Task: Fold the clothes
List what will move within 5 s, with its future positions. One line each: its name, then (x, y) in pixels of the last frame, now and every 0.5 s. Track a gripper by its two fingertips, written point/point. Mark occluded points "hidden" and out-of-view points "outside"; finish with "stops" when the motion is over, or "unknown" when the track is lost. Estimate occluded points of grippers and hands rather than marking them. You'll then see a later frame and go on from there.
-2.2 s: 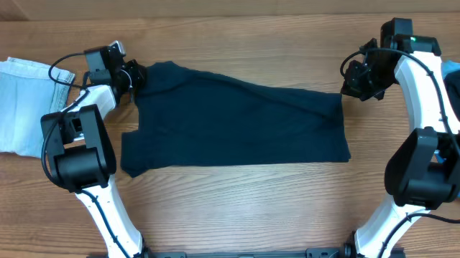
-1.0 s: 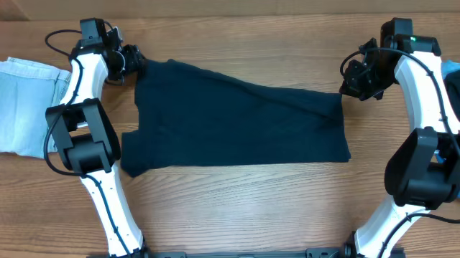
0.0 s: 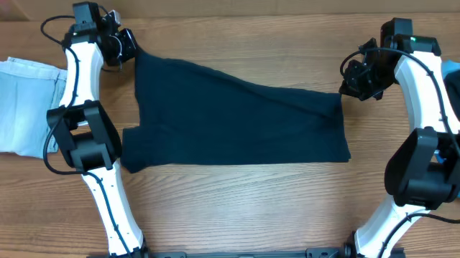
dark navy shirt: (223, 120) (227, 123) (230, 124) (229, 124) (228, 123) (227, 123) (231, 125) stops
robot's left gripper: (139, 49)/(139, 49) (148, 84)/(149, 84) (134, 70)/(155, 62) (160, 72)/(176, 70) (166, 79)/(167, 79) (161, 64)/(161, 64) (160, 85)/(162, 85) (161, 84)/(162, 84) (160, 85)/(162, 85) (160, 92)/(162, 91) (157, 89)/(164, 88)
robot's right gripper: (340, 92)/(341, 92) (340, 92)/(341, 92) (340, 91)/(341, 91) (340, 90)/(341, 90) (340, 90)/(341, 90) (340, 90)/(341, 90) (327, 104)/(338, 109) (327, 108)/(339, 115) (334, 115)/(335, 115) (343, 110)/(343, 110) (343, 109)/(343, 109)

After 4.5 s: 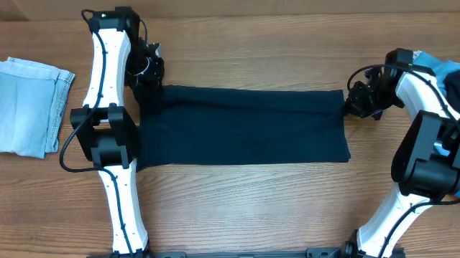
robot's left gripper: (160, 92)/(162, 91) (157, 89)/(164, 88) (146, 57)/(162, 57) (140, 73)/(160, 73) (124, 81)/(162, 78) (155, 93)/(180, 90) (156, 84)/(178, 84) (164, 86)/(182, 88) (170, 95)/(170, 95) (160, 121)/(167, 121) (156, 124)/(164, 123)

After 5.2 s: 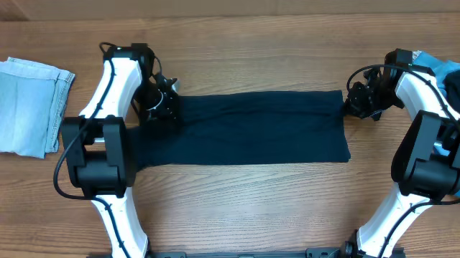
dark navy shirt: (237, 130) (237, 130) (237, 130) (238, 130) (240, 130) (235, 133) (234, 133) (230, 133) (229, 133) (229, 133) (226, 130)
robot's left gripper: (174, 126)/(180, 126) (170, 94)/(170, 94) (175, 126)/(175, 126) (179, 118)/(179, 118) (183, 142)/(183, 142) (174, 145)/(174, 145) (174, 139)/(177, 138) (146, 98)/(163, 94) (135, 108)/(150, 103) (149, 105)/(151, 104) (140, 101)/(140, 101)
robot's right gripper: (342, 111)/(342, 111) (342, 110)/(342, 110) (342, 110)/(342, 110) (342, 110)/(343, 110) (342, 106)/(343, 106) (354, 117)/(361, 123) (344, 101)/(352, 109) (319, 101)/(330, 107) (320, 102)/(331, 108) (323, 103)/(334, 109) (323, 110)/(335, 117)

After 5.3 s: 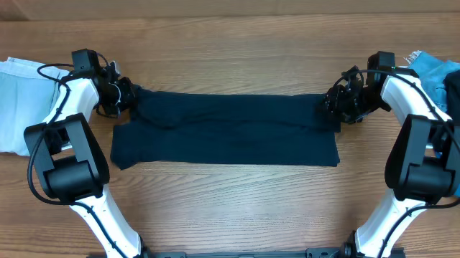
robot's left gripper: (136, 100)/(138, 99) (132, 96)/(134, 94) (132, 96)/(134, 94) (123, 96)/(126, 93) (125, 99)/(135, 90) (136, 106)/(137, 105) (124, 115)/(124, 115) (120, 113)/(125, 108) (138, 116)/(143, 113) (136, 105)/(150, 107) (151, 95)/(163, 98)
robot's right gripper: (317, 109)/(328, 115) (315, 116)/(326, 123) (314, 135)/(315, 135) (316, 136)/(316, 136) (315, 136)/(316, 136) (315, 135)/(317, 136) (315, 135)/(317, 136) (315, 135)/(317, 136) (315, 136)/(317, 137) (308, 131)/(320, 138) (319, 99)/(336, 107)

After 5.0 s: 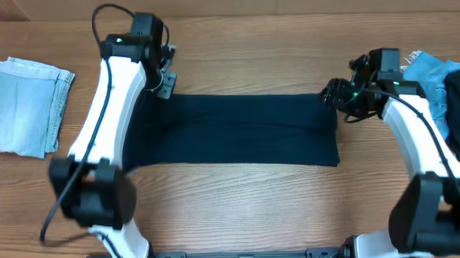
robot's left gripper: (152, 91)/(165, 94) (135, 89)/(156, 93) (139, 114)/(161, 117) (149, 110)/(168, 119) (151, 120)/(165, 127) (158, 131)/(158, 131) (168, 132)/(178, 137) (131, 82)/(154, 85) (110, 80)/(133, 81) (116, 87)/(138, 88) (116, 78)/(137, 80)
robot's right gripper: (320, 97)/(338, 103) (319, 93)/(339, 98) (313, 96)/(333, 102) (312, 95)/(332, 103) (312, 95)/(333, 103) (312, 95)/(333, 103) (312, 94)/(333, 102) (311, 96)/(333, 105) (315, 103)/(334, 111) (312, 107)/(312, 107) (316, 107)/(316, 107)

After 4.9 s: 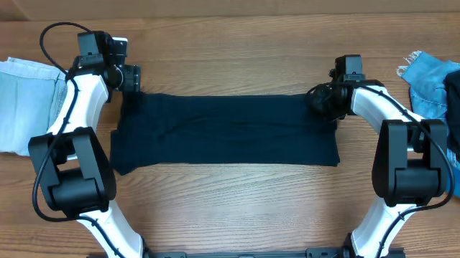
dark navy shirt: (221, 130) (221, 130) (221, 129) (220, 129) (219, 129) (219, 129) (226, 131) (228, 131) (232, 132) (236, 133) (241, 134)
robot's left gripper: (112, 76)/(137, 77) (127, 88)/(141, 91) (122, 85)/(133, 87) (125, 87)/(126, 87) (101, 93)/(112, 90) (77, 84)/(97, 79) (98, 117)/(116, 112) (107, 148)/(131, 139) (185, 134)/(194, 137) (196, 125)/(205, 128) (188, 121)/(200, 125)
robot's right gripper: (316, 107)/(316, 107) (316, 107)/(316, 107) (317, 108)/(317, 108) (317, 108)/(317, 108) (317, 109)/(317, 109) (315, 108)/(319, 110) (315, 111)/(330, 117) (322, 106)/(348, 116) (313, 144)/(313, 144) (307, 158)/(307, 158) (326, 162)/(326, 162)

